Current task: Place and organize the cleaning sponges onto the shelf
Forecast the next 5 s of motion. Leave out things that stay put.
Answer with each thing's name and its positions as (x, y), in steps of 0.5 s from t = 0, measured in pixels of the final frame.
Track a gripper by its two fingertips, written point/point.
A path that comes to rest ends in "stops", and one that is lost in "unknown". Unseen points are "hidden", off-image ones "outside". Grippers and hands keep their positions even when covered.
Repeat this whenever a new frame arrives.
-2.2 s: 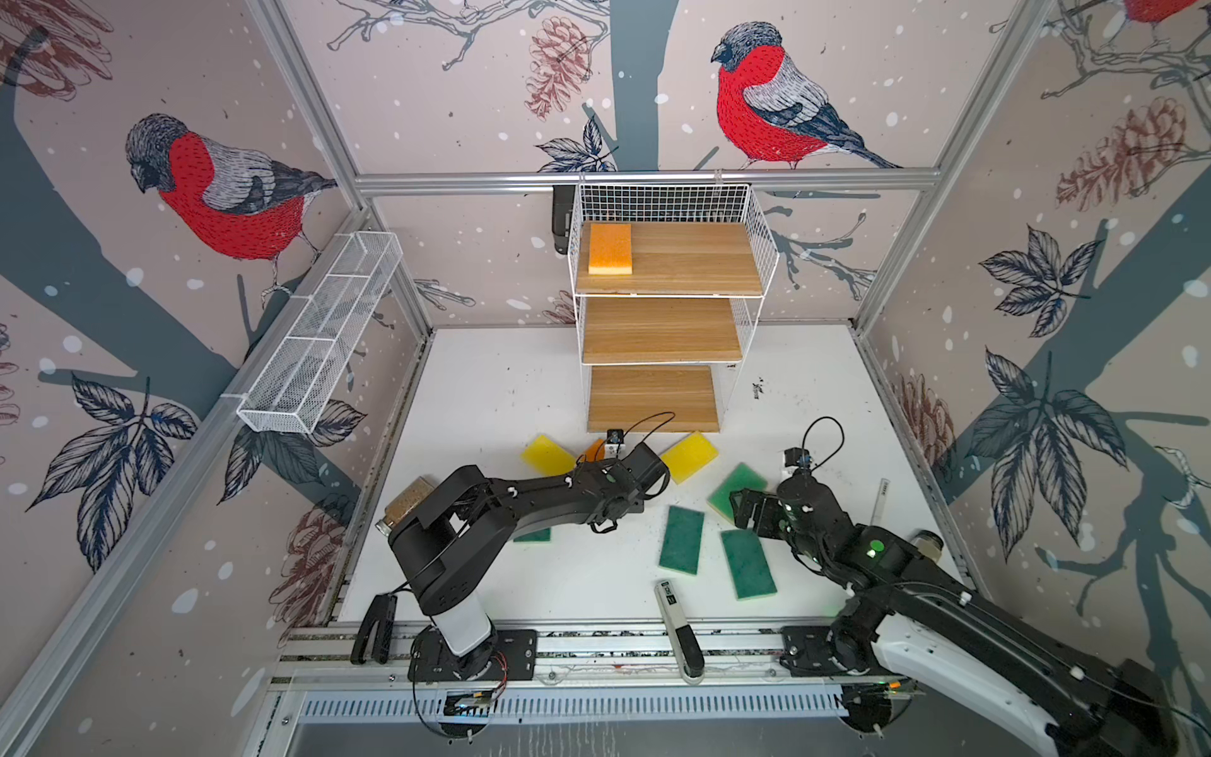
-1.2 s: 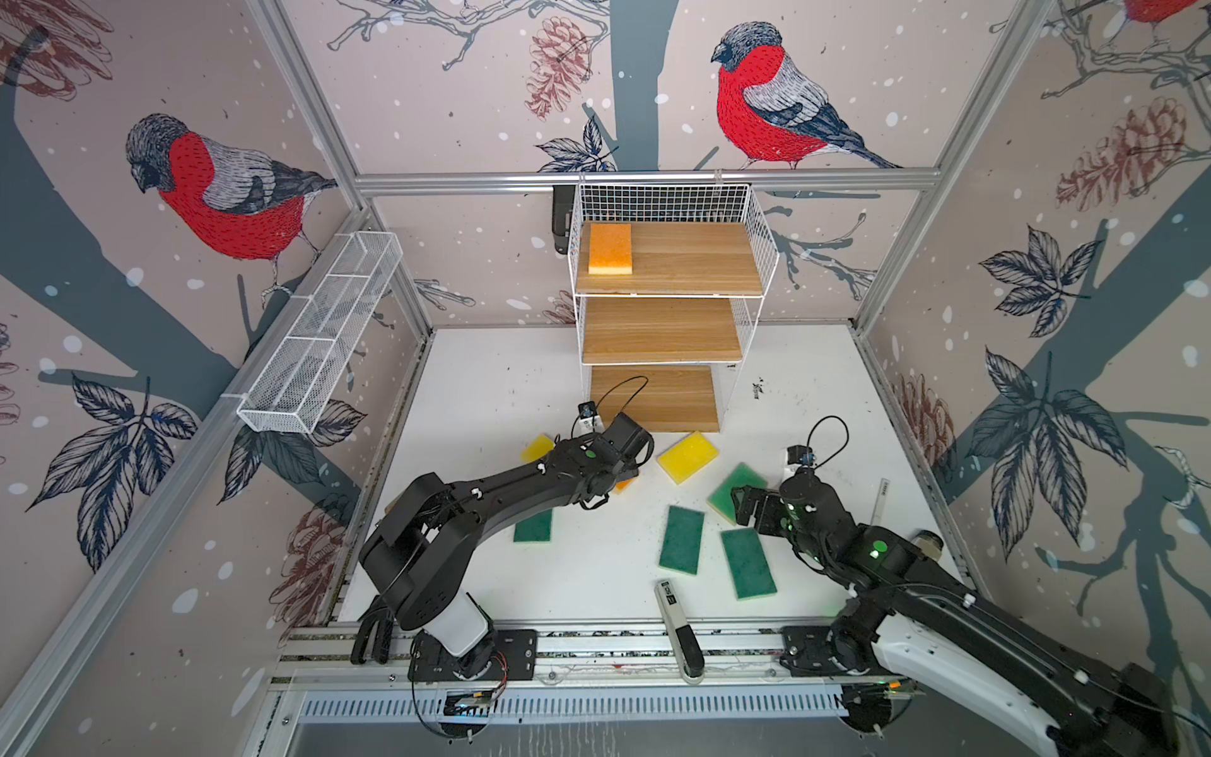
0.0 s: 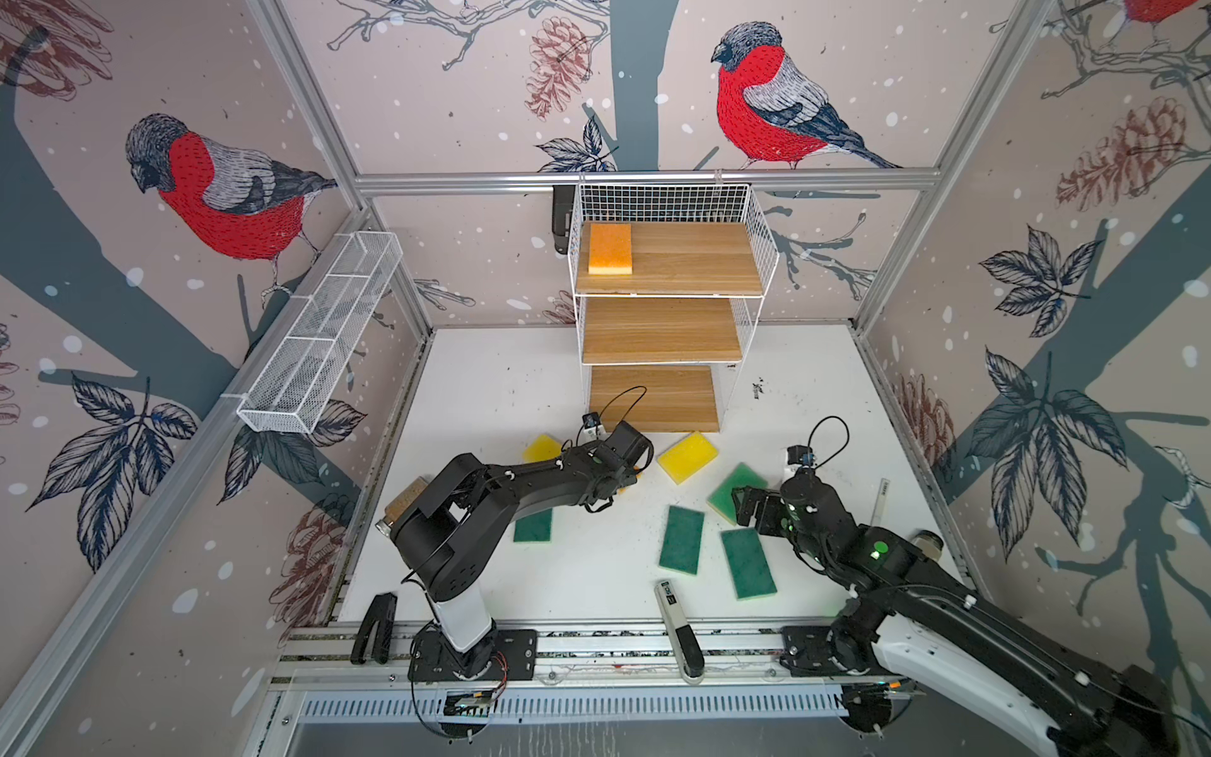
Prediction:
orange sponge: (617, 469) (625, 472) (632, 479) (638, 517) (609, 541) (609, 539) (607, 533) (605, 531) stops
robot's left gripper: (597, 473)/(623, 466) (606, 468)/(619, 465) (619, 474)/(626, 474) (623, 515)/(630, 517) (581, 526)/(606, 533) (570, 528)/(609, 528) (585, 557)/(627, 551) (587, 565)/(630, 554) (588, 564)/(629, 555) (586, 553)/(626, 547) (588, 547)/(617, 544)

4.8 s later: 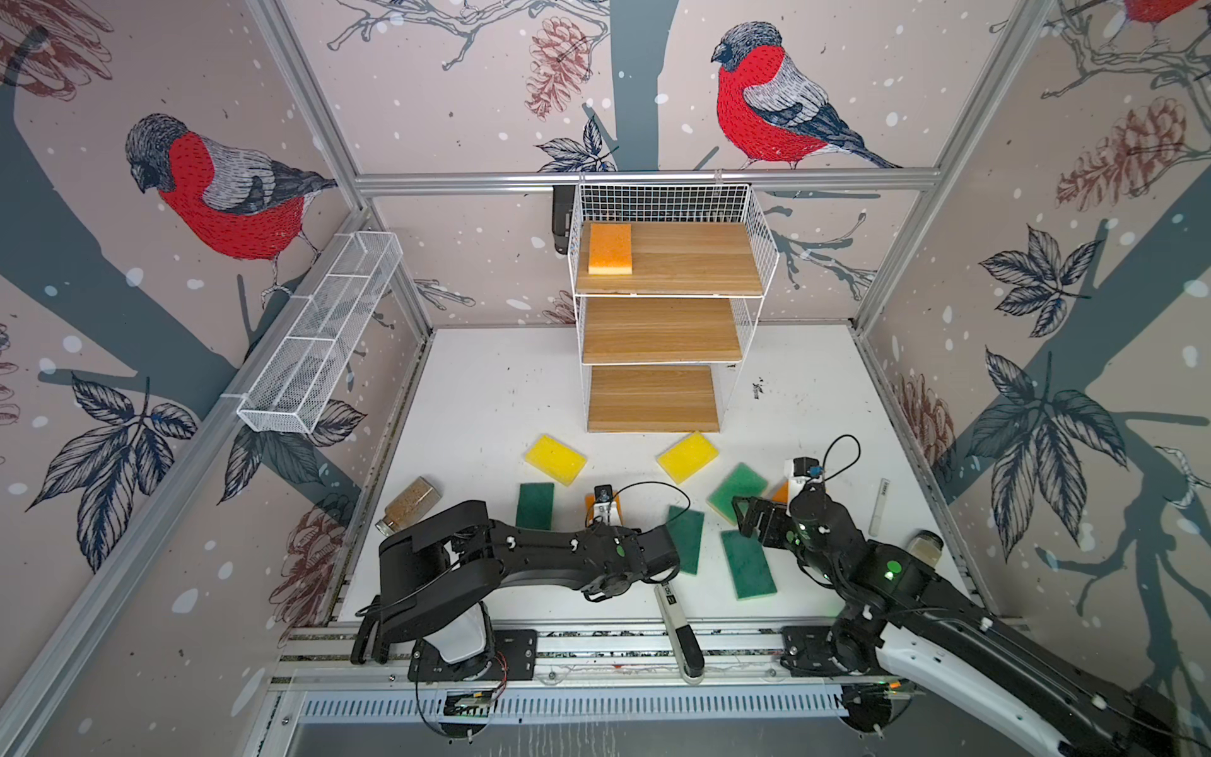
orange sponge: (602, 524) (605, 522) (619, 481) (645, 402) (672, 324) (681, 268) (683, 240) (686, 235) (679, 235) (676, 247) (678, 252)
robot's left gripper: (589, 549)/(624, 545) (594, 547)/(624, 544) (605, 506)/(635, 506) (623, 445)/(657, 448) (644, 354)/(680, 358) (656, 291)/(692, 296) (659, 271)/(694, 274) (664, 269)/(698, 269) stops
robot's right gripper: (734, 500)/(777, 507) (733, 500)/(776, 507) (731, 486)/(775, 493) (731, 459)/(777, 465) stops

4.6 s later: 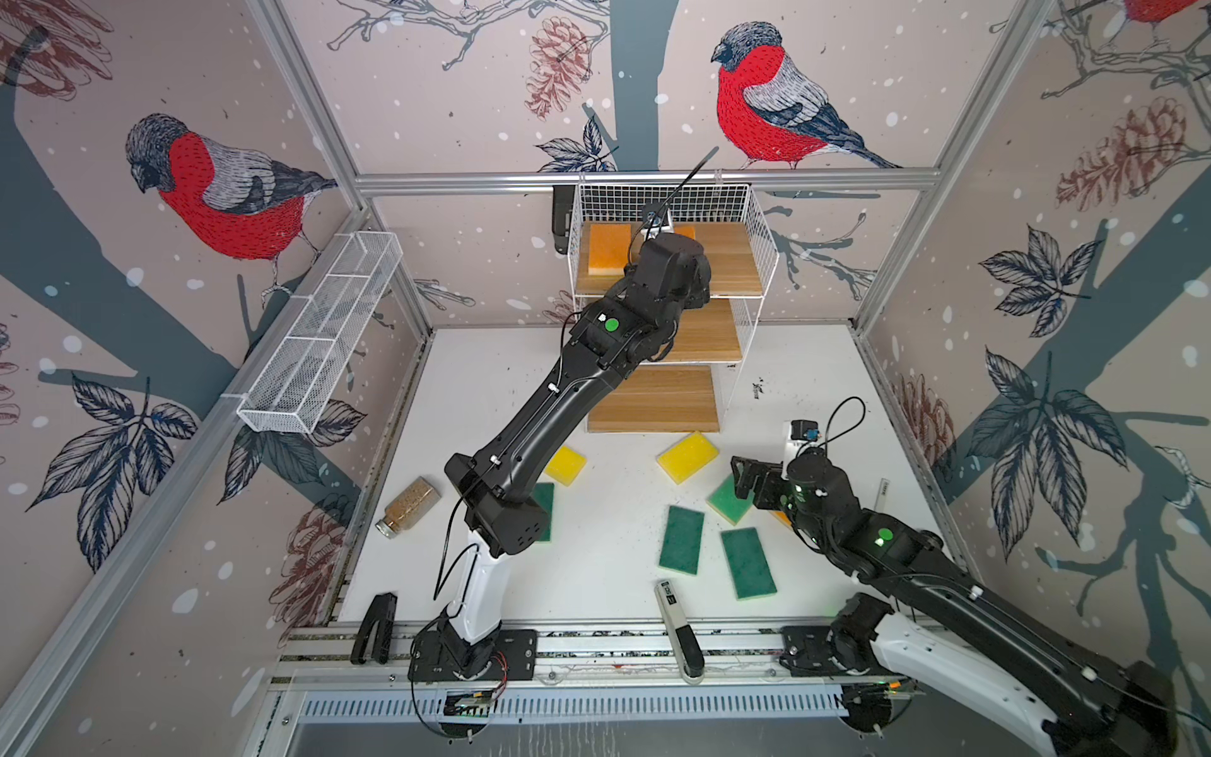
robot's left gripper: (652, 266)/(696, 262) (660, 267)/(704, 262) (663, 272)/(707, 267) (656, 272)/(691, 266) (662, 270)/(683, 266) (665, 266)/(672, 264) (656, 267)/(663, 265) (653, 267)/(669, 261) (653, 261)/(677, 254) (608, 352)/(637, 350) (587, 421)/(620, 421)
robot's right gripper: (733, 460)/(780, 465) (735, 459)/(781, 464) (737, 459)/(783, 465) (738, 459)/(784, 466) (739, 459)/(784, 465) (740, 459)/(786, 466) (742, 460)/(787, 466) (744, 461)/(789, 467) (750, 460)/(796, 468) (753, 463)/(801, 475) (758, 487)/(806, 510)

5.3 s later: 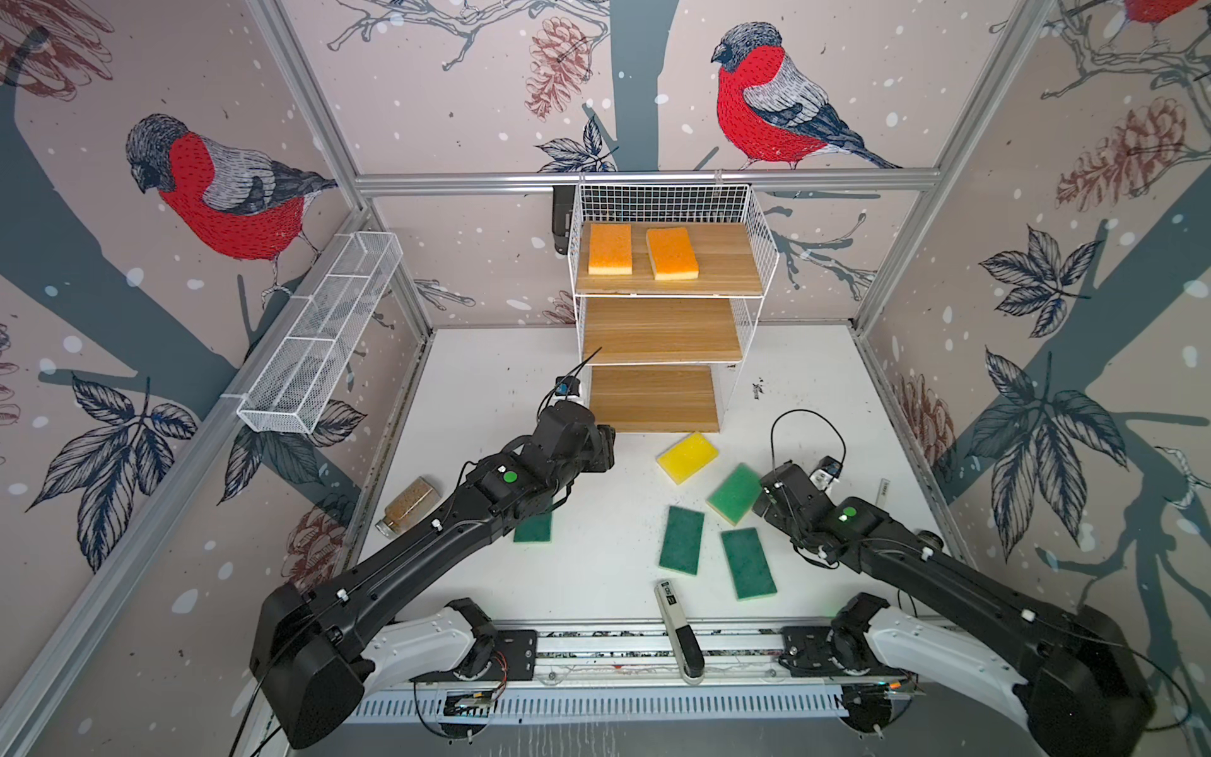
orange sponge: hidden hidden hidden hidden hidden hidden hidden (774, 459) (756, 409) (738, 363) (735, 310)
robot's left gripper: (583, 433)/(614, 432) (576, 435)/(604, 432) (577, 440)/(605, 436) (577, 439)/(604, 435) (574, 441)/(601, 437) (569, 437)/(595, 434) (555, 432)/(583, 429) (549, 419)/(579, 415) (545, 407)/(575, 403) stops
robot's right gripper: (766, 497)/(812, 525) (764, 503)/(809, 532) (765, 500)/(808, 530) (774, 506)/(809, 531) (776, 505)/(812, 527) (777, 510)/(809, 529) (762, 510)/(791, 523) (749, 482)/(781, 492) (735, 440)/(770, 445) (722, 402)/(759, 399) (717, 345)/(757, 338)

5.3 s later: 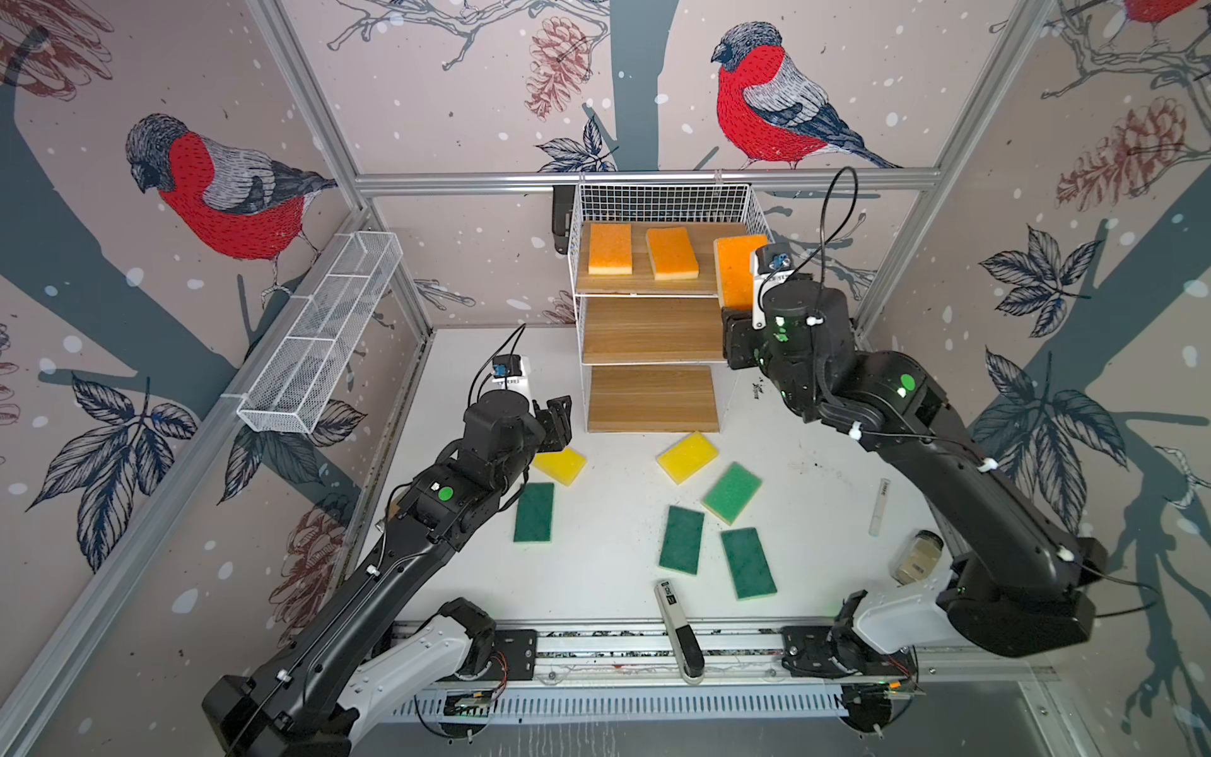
orange sponge: (742, 273) (728, 241) (725, 232) (726, 231) (727, 231) (727, 238) (727, 246) stops
robot's right gripper: (723, 312)/(762, 305) (711, 278)/(750, 270) (708, 271)/(745, 264) (710, 267)/(746, 261) (708, 266)/(746, 262) (705, 264)/(746, 261) (706, 264)/(750, 261) stops

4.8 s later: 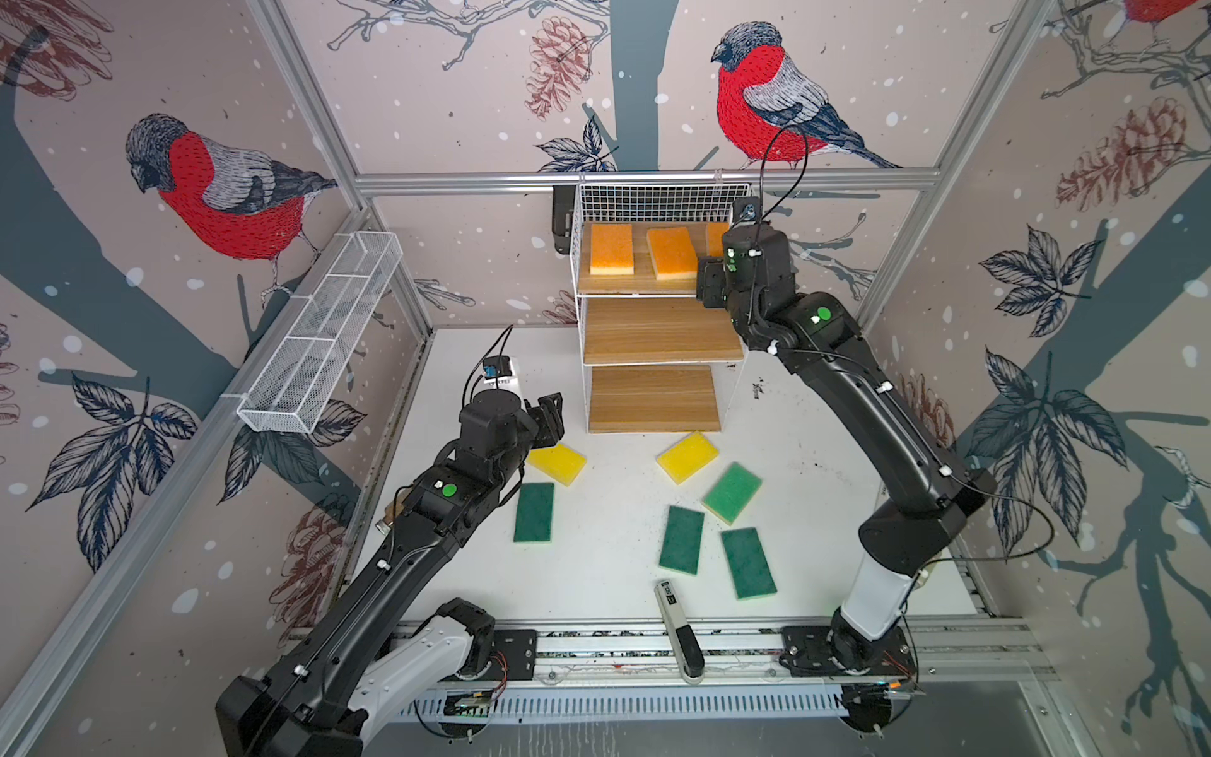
robot's right gripper: (705, 262)/(751, 260) (709, 255)/(761, 252) (719, 271)/(753, 268) (706, 265)/(730, 263) (697, 269)/(716, 266) (688, 273)/(708, 271) (682, 274)/(702, 271) (667, 290)/(671, 288) (657, 287)/(659, 286) stops

